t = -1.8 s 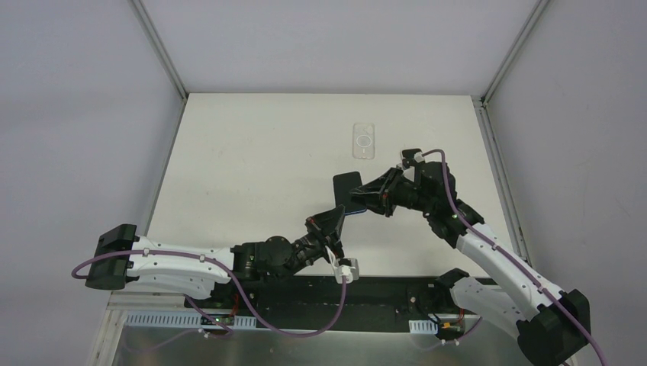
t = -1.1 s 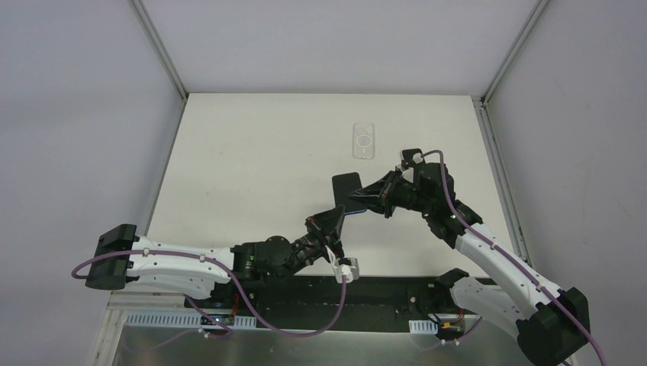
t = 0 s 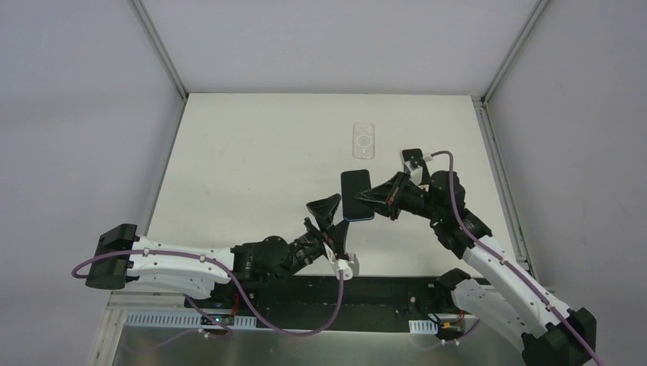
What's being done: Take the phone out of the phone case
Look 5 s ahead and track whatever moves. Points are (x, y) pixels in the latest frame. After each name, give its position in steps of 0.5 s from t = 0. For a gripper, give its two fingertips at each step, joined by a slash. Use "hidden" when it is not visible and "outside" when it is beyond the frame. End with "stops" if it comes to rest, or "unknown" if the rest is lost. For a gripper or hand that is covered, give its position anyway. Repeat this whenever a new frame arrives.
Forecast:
black phone with blue edge: (357, 195) (384, 204) (381, 208) (377, 210) (372, 210) (369, 209) (369, 209) (369, 209) (363, 205) (331, 190) (291, 181)
robot's left gripper: (342, 197)/(350, 217) (324, 186)/(344, 211) (339, 178)/(357, 192) (359, 189)/(368, 194) (368, 190)/(371, 193) (373, 191)/(374, 193) (375, 191)/(375, 192) (376, 191)/(376, 192) (375, 191)/(375, 191) (335, 168)/(335, 168) (291, 160)/(291, 159)
robot's right gripper: (356, 196)/(356, 197) (383, 206)/(383, 206) (380, 211)/(381, 211) (376, 214)/(376, 214) (370, 214)/(370, 214) (368, 213)/(368, 213) (368, 212)/(368, 211) (368, 211)/(368, 211) (368, 213)/(369, 210) (378, 204)/(390, 207) (376, 203)/(391, 213)

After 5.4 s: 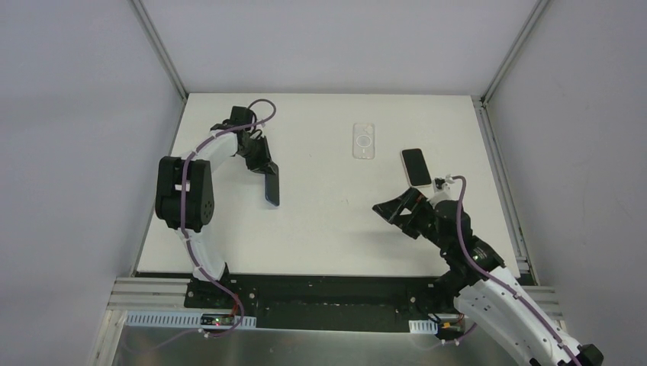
robot's left gripper: (277, 170)/(278, 170) (278, 167)/(278, 167) (277, 168)/(280, 167) (275, 169)/(280, 167) (271, 171)/(278, 169) (261, 172)/(270, 169) (261, 160)/(275, 157) (277, 194)/(292, 192) (277, 198)/(290, 196) (285, 198)/(297, 196) (288, 201)/(299, 198)
robot's right gripper: (375, 206)/(391, 217) (374, 206)/(391, 218) (374, 205)/(391, 218) (376, 204)/(392, 217) (377, 203)/(394, 216) (379, 203)/(395, 216) (395, 195)/(413, 214) (428, 170)/(439, 191) (435, 173)/(441, 186) (427, 173)/(431, 182) (414, 175)/(420, 185)

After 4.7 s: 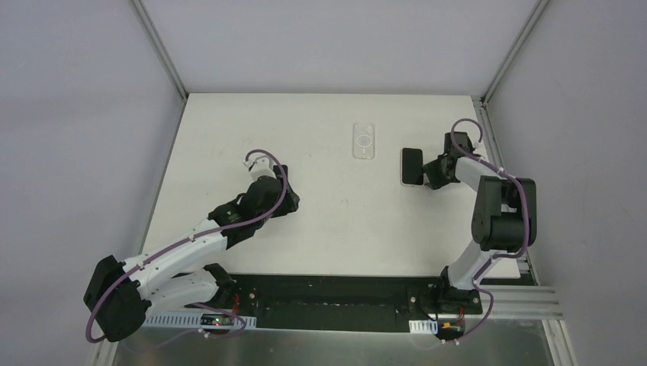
robot's left gripper: (287, 199)/(298, 196) (288, 201)/(299, 199) (288, 203)/(299, 201) (289, 206)/(300, 204) (291, 206)/(301, 204) (292, 207)/(302, 205) (292, 207)/(303, 205) (296, 209)/(306, 207) (299, 209)/(309, 207) stops
robot's right gripper: (423, 174)/(427, 183) (411, 172)/(425, 192) (401, 161)/(425, 176) (398, 170)/(424, 179) (398, 169)/(424, 178) (402, 169)/(426, 179) (422, 138)/(422, 138) (422, 127)/(422, 127) (418, 136)/(418, 136) (414, 147)/(414, 147) (404, 157)/(404, 157)

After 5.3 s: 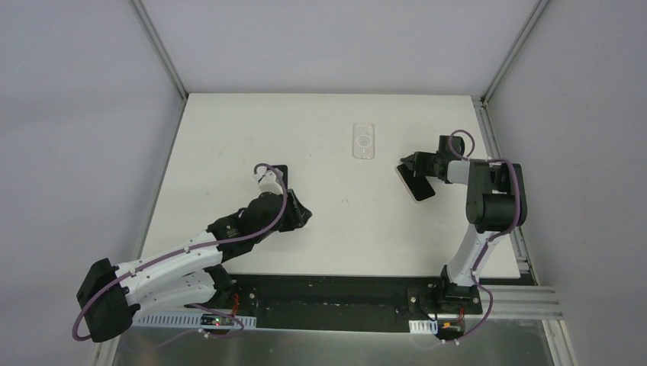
robot's right gripper: (402, 161)/(402, 161) (399, 170)/(399, 170) (383, 178)/(383, 178) (376, 189)/(376, 189) (396, 157)/(415, 177) (400, 184)/(426, 198) (397, 185)/(422, 198) (392, 181)/(415, 194) (385, 179)/(409, 191) (403, 175)/(423, 192) (397, 177)/(418, 194)

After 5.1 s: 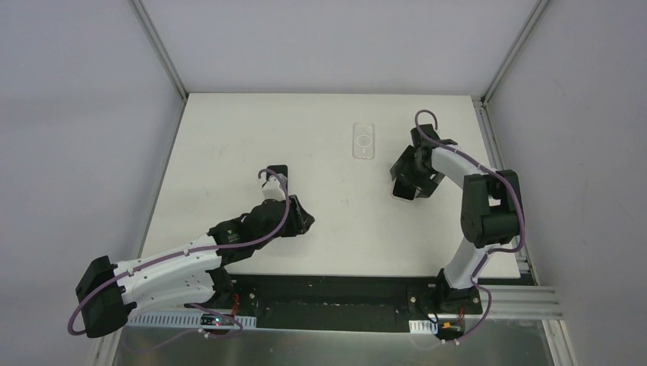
black phone with pale edge: (407, 181) (405, 180) (405, 180) (402, 184) (389, 199) (375, 216) (369, 228) stops
robot's right gripper: (395, 179)/(418, 195) (393, 182)/(417, 194) (393, 185)/(413, 194) (390, 190)/(410, 198) (375, 208)/(397, 215) (363, 225)/(385, 229) (357, 234)/(387, 238) (360, 212)/(389, 217) (356, 223)/(384, 224) (355, 229)/(383, 229) (355, 230)/(382, 229)

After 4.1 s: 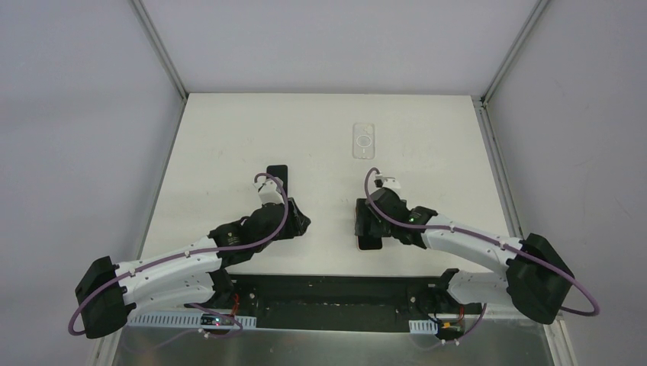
robot's left gripper: (300, 220)/(310, 219) (299, 222)/(309, 220) (299, 222)/(309, 221) (299, 223)/(309, 221) (299, 223)/(309, 222) (299, 223)/(309, 222) (299, 223)/(309, 221) (294, 220)/(312, 217) (313, 208)/(332, 206) (347, 210)/(361, 208) (356, 212)/(364, 209)

